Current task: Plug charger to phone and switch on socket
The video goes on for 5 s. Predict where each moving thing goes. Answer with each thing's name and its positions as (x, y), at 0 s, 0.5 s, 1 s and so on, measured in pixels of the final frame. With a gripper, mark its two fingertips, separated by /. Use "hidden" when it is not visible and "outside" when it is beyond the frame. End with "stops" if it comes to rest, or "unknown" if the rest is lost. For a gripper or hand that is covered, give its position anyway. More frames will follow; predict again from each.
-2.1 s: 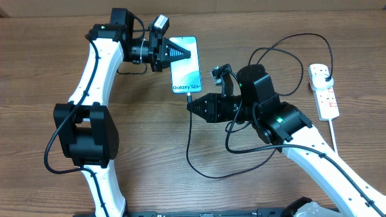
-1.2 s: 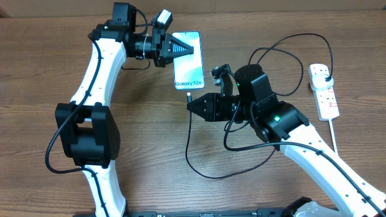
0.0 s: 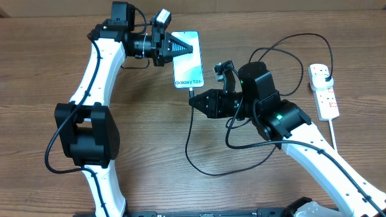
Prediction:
Galaxy smartphone with blue screen: (188, 59) (188, 59) (189, 60) (191, 61) (192, 64) (181, 89) (179, 101) (180, 106) (179, 108) stops
black charger cable plug: (191, 94) (191, 94) (192, 94) (194, 94) (195, 96) (183, 118) (181, 128) (182, 132) stops
robot's left gripper: (191, 48)/(191, 48) (191, 49)/(191, 49) (193, 49)/(193, 49) (195, 49)/(195, 49) (197, 54)/(197, 54) (184, 82)/(184, 82) (182, 95)/(182, 95) (182, 101)/(183, 100) (176, 103)/(183, 100) (173, 103)/(183, 99) (156, 97)/(169, 95)
robot's right gripper: (192, 102)/(192, 102) (192, 102)/(192, 102) (192, 102)/(192, 102) (192, 98)/(192, 98) (189, 101)/(198, 101) (200, 105)/(216, 108) (203, 107)/(220, 111) (203, 107)/(220, 111) (205, 110)/(222, 114) stops

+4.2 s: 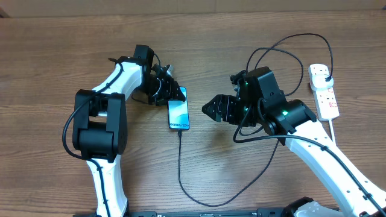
robot's left gripper: (176, 103)/(185, 99) (167, 102)/(180, 99) (154, 81)/(167, 79) (136, 50)/(162, 48) (132, 55)/(165, 52) stops
robot's right gripper: (205, 110)/(222, 114) (205, 111)/(222, 114) (218, 109)/(225, 110) (324, 79)/(324, 79) (347, 91)/(347, 91) (337, 91)/(337, 91) (336, 90)/(336, 90) (331, 89)/(331, 89) (328, 90)/(328, 90) (362, 85)/(362, 85) (303, 91)/(327, 96)

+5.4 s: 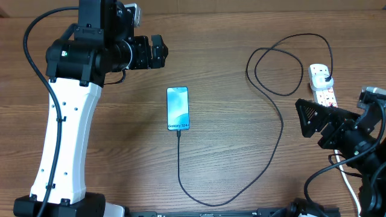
robot's left gripper: (133, 55)/(165, 51) (133, 55)/(165, 51) (133, 55)/(165, 52) (133, 55)/(165, 51) (133, 55)/(165, 51) (132, 56)/(165, 52) (107, 63)/(146, 70) (100, 103)/(137, 109) (107, 123)/(140, 129) stops
robot's right gripper: (299, 104)/(327, 108) (281, 97)/(315, 87) (265, 119)/(297, 109) (261, 127)/(292, 119) stops

